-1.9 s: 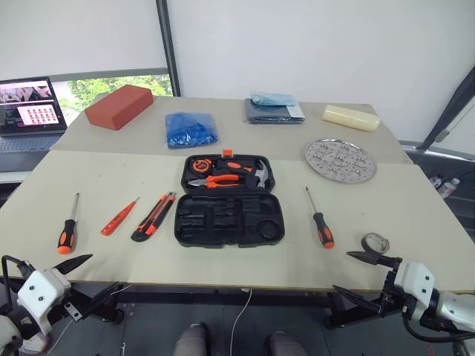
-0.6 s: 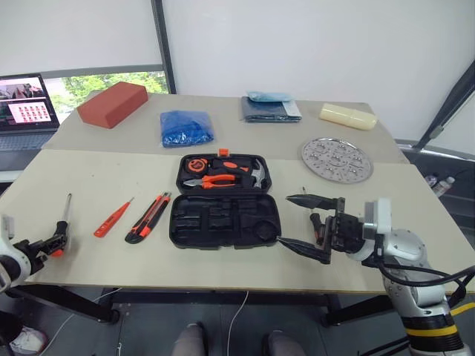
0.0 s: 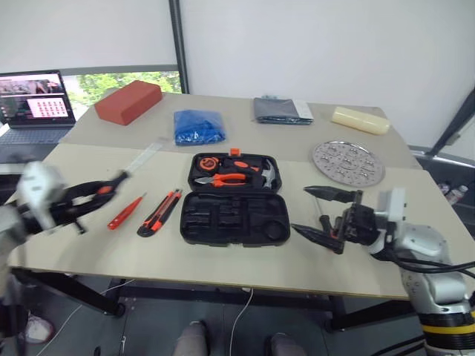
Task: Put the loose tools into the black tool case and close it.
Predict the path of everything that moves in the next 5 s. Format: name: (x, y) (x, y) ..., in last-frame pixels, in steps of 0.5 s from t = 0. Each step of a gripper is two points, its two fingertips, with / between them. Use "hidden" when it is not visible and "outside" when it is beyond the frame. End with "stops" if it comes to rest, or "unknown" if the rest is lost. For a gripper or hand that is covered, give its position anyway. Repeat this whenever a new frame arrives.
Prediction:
black and orange screwdriver: (122, 177) (197, 194) (213, 199) (214, 200) (216, 201) (214, 202) (213, 202) (214, 202) (208, 202) stops
black and orange screwdriver: (327, 224) (321, 222) (320, 222) (320, 222) (322, 222) (319, 222) (318, 222) (320, 221) (272, 183) (243, 195) (234, 205)
orange voltage tester pen: (125, 213) (117, 217) (116, 216) (117, 216) (121, 215) (119, 217) (118, 218) (117, 217) (111, 220) stops
orange and black utility knife: (160, 214) (152, 216) (152, 215) (152, 215) (156, 214) (154, 216) (153, 217) (153, 217) (147, 218) stops
black tool case: (235, 200) (228, 200) (228, 200) (229, 200) (230, 200) (228, 200) (227, 201) (228, 201) (222, 201) stops
left gripper: (111, 182)/(116, 193) (191, 193)/(191, 199) (210, 197)/(210, 202) (218, 192)/(219, 197) (225, 194)/(225, 198) (187, 203)/(197, 230) (175, 220)/(186, 254) (186, 224)/(196, 261) (165, 210)/(186, 236) (156, 215)/(180, 237) (153, 220)/(178, 242)
right gripper: (304, 188)/(291, 225) (318, 197)/(303, 229) (321, 201)/(306, 232) (322, 204)/(306, 233) (324, 209)/(306, 237) (374, 246)/(347, 262) (361, 232)/(334, 244) (326, 226)/(319, 233) (280, 185)/(277, 197) (251, 193)/(250, 202) (241, 202)/(241, 209)

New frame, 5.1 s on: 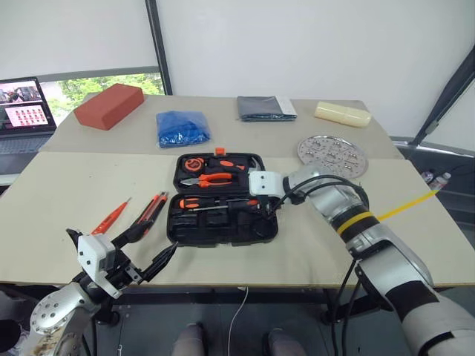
orange voltage tester pen: (110, 219) (105, 221) (108, 220) (118, 217) (108, 222) (112, 219) (103, 223) (105, 212) (205, 214) stops
left gripper: (152, 221)/(178, 243) (149, 219)/(175, 240) (148, 219)/(175, 240) (142, 228)/(170, 245) (82, 239)/(117, 248) (16, 289)/(56, 289) (85, 219)/(114, 224) (104, 211)/(111, 214) (199, 215)/(200, 220) (198, 215)/(199, 220) (203, 202)/(206, 208)
right gripper: (240, 202)/(240, 209) (232, 185)/(230, 193) (220, 204)/(221, 208) (224, 204)/(225, 208) (240, 187)/(237, 205) (296, 201)/(287, 233) (278, 181)/(272, 220) (284, 177)/(276, 216) (296, 179)/(290, 217) (297, 191)/(292, 227) (298, 192)/(292, 228)

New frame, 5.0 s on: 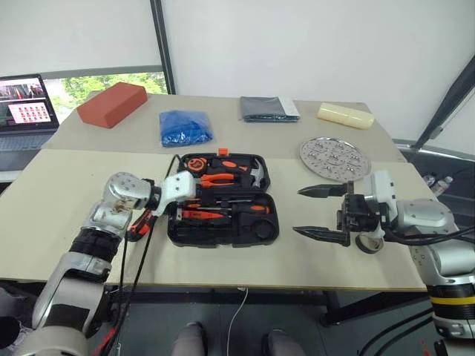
orange voltage tester pen: (203, 215) (202, 215) (197, 217) (192, 220) (201, 216) stops
orange and black utility knife: (148, 217) (148, 217) (143, 221) (138, 224) (148, 217) (142, 222) (126, 212) (152, 210) (187, 224) (208, 235) (208, 235)
roll of black tape: (370, 242) (370, 243) (365, 240) (360, 238) hidden (365, 243) stops
left gripper: (203, 202)/(206, 208) (207, 203)/(207, 207) (177, 195)/(181, 203) (147, 188)/(154, 200) (47, 278)/(79, 286) (117, 210)/(142, 222) (122, 209)/(136, 216) (150, 205)/(158, 216) (183, 220)/(186, 230) (204, 228)/(204, 239) (209, 227)/(209, 236)
right gripper: (298, 192)/(292, 228) (299, 196)/(294, 231) (296, 195)/(290, 229) (293, 195)/(286, 227) (292, 202)/(285, 234) (289, 184)/(281, 220) (287, 182)/(278, 220) (298, 185)/(288, 222) (304, 188)/(293, 223) (308, 190)/(298, 224) (308, 194)/(297, 227)

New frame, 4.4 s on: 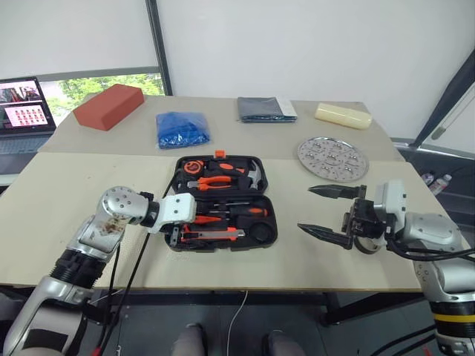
roll of black tape: (367, 243) (368, 243) (368, 243) (369, 244) (368, 243) (365, 241) (370, 243) (335, 231) (280, 226) (259, 228) (263, 230)
left gripper: (203, 228)/(203, 240) (208, 227)/(208, 236) (213, 227)/(212, 233) (209, 219)/(214, 232) (199, 227)/(205, 266) (213, 231)/(223, 273) (217, 234)/(226, 276) (210, 231)/(222, 270) (195, 233)/(210, 269) (185, 234)/(203, 267) (161, 220)/(179, 243)
right gripper: (308, 189)/(298, 224) (308, 193)/(297, 226) (309, 197)/(296, 228) (333, 205)/(317, 235) (407, 260)/(384, 284) (383, 240)/(367, 268) (368, 239)/(361, 252) (336, 230)/(331, 239) (281, 228)/(277, 236) (262, 229)/(258, 238) (267, 207)/(267, 222)

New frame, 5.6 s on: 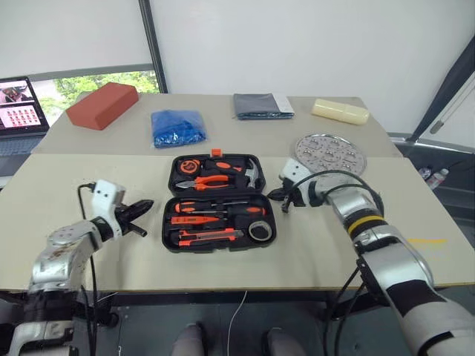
black and orange screwdriver: (203, 206) (210, 215) (219, 225) (218, 225) (215, 225) (217, 221) (220, 214) hidden hidden hidden hidden
black and orange screwdriver: (232, 211) (241, 221) (250, 234) (248, 233) (246, 233) (248, 227) (251, 219) hidden hidden hidden hidden
orange voltage tester pen: (195, 220) (202, 230) (210, 240) (208, 240) (206, 240) (209, 235) (213, 229) hidden hidden hidden hidden
orange and black utility knife: (206, 237) (213, 249) (220, 261) (219, 260) (217, 260) (220, 254) (225, 246) hidden hidden hidden hidden
roll of black tape: (260, 231) (269, 244) (279, 260) (277, 259) (275, 258) (278, 249) (282, 239) hidden hidden hidden hidden
black tool case: (218, 203) (226, 213) (235, 225) (233, 224) (232, 224) (233, 215) (238, 210) (240, 231) (240, 231) (238, 223) (240, 219)
left gripper: (151, 200)/(154, 202) (179, 205)/(181, 208) (183, 209)/(188, 215) (167, 193)/(182, 204) (194, 194)/(197, 198) (186, 182)/(188, 187) (171, 184)/(179, 192) (146, 211)/(165, 228) (185, 182)/(186, 185) (189, 206)/(189, 210) (209, 185)/(210, 188)
right gripper: (269, 194)/(267, 197) (270, 203)/(269, 206) (287, 211)/(284, 216) (301, 194)/(288, 203) (269, 197)/(267, 202) (277, 188)/(276, 192) (289, 186)/(286, 193) (308, 205)/(301, 220) (298, 268)/(298, 270) (279, 237)/(278, 240) (287, 234)/(286, 236)

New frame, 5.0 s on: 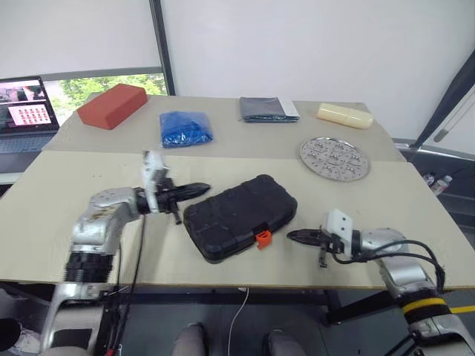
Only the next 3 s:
black tool case: (240, 219) (244, 222) (239, 220) (231, 217) stops
left gripper: (209, 185)/(210, 188) (255, 216)/(255, 218) (254, 216)/(254, 218) (249, 215)/(249, 217) (244, 208)/(246, 213) (195, 212)/(205, 228) (136, 235)/(153, 262)
right gripper: (287, 234)/(286, 236) (266, 254)/(265, 257) (261, 243)/(260, 245) (257, 234)/(256, 236) (264, 226)/(262, 231) (293, 219)/(289, 237) (316, 214)/(310, 245)

